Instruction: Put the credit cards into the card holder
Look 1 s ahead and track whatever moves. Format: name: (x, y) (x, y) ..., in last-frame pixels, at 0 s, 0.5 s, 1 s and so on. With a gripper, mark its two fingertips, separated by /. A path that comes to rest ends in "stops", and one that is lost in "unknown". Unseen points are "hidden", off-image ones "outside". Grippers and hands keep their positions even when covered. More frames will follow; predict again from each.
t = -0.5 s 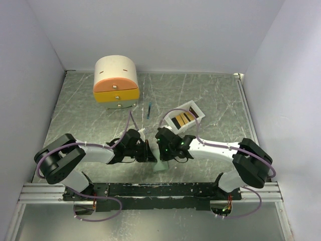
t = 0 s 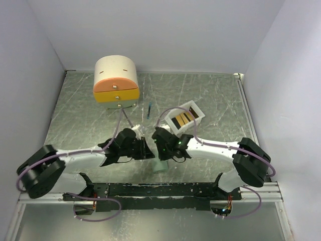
robot's left gripper: (152, 156)/(154, 156) (138, 129)/(151, 130) (124, 124)/(137, 129)
robot's right gripper: (159, 157)/(161, 157) (156, 135)/(174, 132) (169, 127)/(187, 127)

